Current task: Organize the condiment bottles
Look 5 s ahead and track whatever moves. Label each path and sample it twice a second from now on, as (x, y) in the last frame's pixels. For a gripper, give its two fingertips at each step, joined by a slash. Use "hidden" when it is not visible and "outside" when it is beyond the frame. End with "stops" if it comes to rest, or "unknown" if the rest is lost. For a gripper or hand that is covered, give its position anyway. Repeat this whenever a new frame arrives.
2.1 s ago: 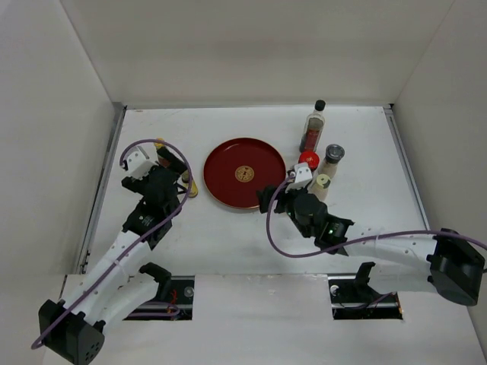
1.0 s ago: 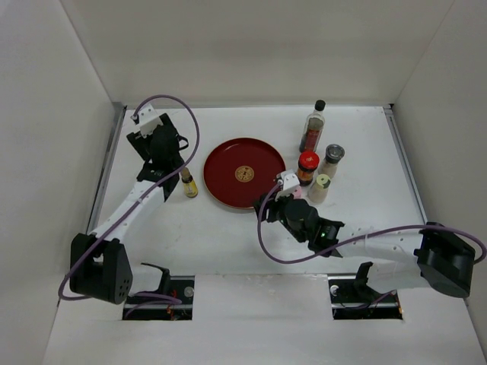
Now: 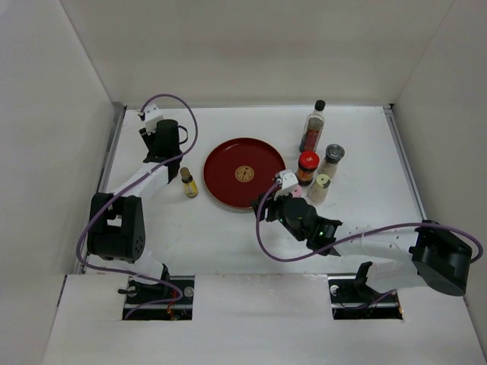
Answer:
small yellow-label bottle: (189, 183) (189, 183) (189, 183) (189, 183) (189, 183) (189, 183) (189, 183) (190, 182) hidden hidden (217, 163)
robot's left gripper: (152, 141)/(159, 138) (165, 121)/(173, 118) (210, 114)/(218, 113) (216, 119)/(226, 118) (218, 118)/(231, 116) (181, 131)/(204, 123) (176, 169)/(194, 163) (180, 172)/(188, 170) (198, 152)/(206, 151) (210, 152)/(220, 151) (193, 152)/(221, 147)
robot's right gripper: (250, 200)/(266, 194) (253, 198)/(268, 192) (256, 197)/(271, 191) (256, 195)/(272, 190) (259, 194)/(275, 189) (259, 194)/(275, 189) (258, 194)/(275, 189) (258, 194)/(275, 189) (258, 194)/(275, 189) (258, 193)/(276, 188) (266, 187)/(271, 185)

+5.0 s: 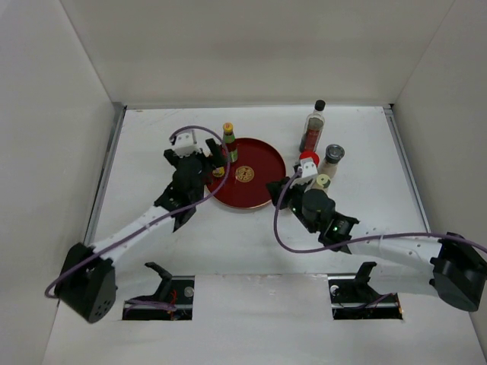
tall clear bottle with black cap: (313, 129) (313, 129) (313, 128) (311, 123) (295, 113) (262, 121) (256, 131) (250, 138) stops
pink-capped spice shaker: (292, 198) (292, 198) (292, 198) (292, 198) (292, 198) (292, 198) (292, 198) (292, 198) (292, 198) hidden (267, 182)
robot's left gripper: (189, 151)/(217, 145) (162, 191)/(183, 180) (166, 195)/(187, 183) stops
robot's right gripper: (266, 183)/(269, 182) (310, 108)/(336, 113) (308, 115)/(324, 116) (311, 106)/(321, 106) (291, 90)/(301, 89) (256, 104)/(266, 102) (245, 118)/(254, 116) (241, 118)/(261, 114) (279, 176)/(305, 173) (282, 196)/(300, 193) (263, 177)/(278, 174)

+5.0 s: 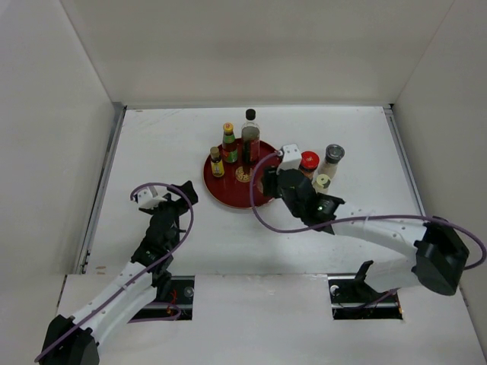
pink-capped spice shaker: (267, 182) hidden (228, 187) stops
red-lidded sauce jar: (307, 168) (307, 168) (307, 168) (307, 168) (307, 167) (283, 164) (251, 163) stops
cream-capped spice shaker: (320, 189) (320, 189) (320, 189) (320, 189) (320, 189) (320, 189) (320, 189) (320, 189) hidden (310, 178) (285, 155)
robot's right gripper: (263, 177)/(278, 174) (224, 186)/(237, 180) (240, 172)/(265, 164) (297, 155)/(323, 158) (298, 160)/(317, 161) (276, 150)/(296, 148) (240, 162)/(258, 157) (236, 153)/(259, 148) (306, 163)/(332, 166) (314, 178)/(328, 180) (281, 142)/(295, 143)

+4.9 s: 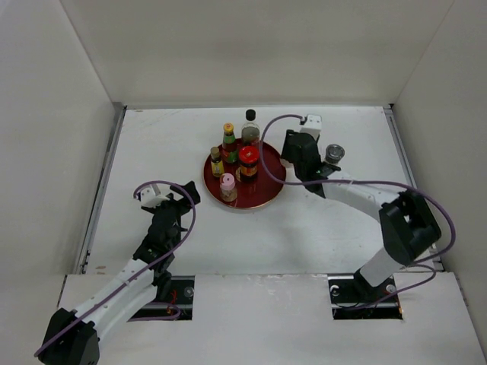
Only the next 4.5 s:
cream-capped spice shaker: (290, 154) (271, 159) (272, 160) (272, 160) (272, 160) (272, 160) (272, 160) hidden (272, 160) (272, 160)
grey-topped salt grinder: (331, 161) (331, 161) (331, 161) (331, 161) (328, 162) (297, 170) (263, 181) (255, 183) stops
robot's right gripper: (287, 145)/(301, 146) (264, 152)/(282, 151) (283, 133)/(307, 136) (327, 139)/(352, 147) (327, 151)/(345, 156) (269, 169)/(288, 167) (248, 175)/(265, 171) (253, 170)/(279, 165) (293, 179)/(318, 183) (294, 177)/(318, 183)

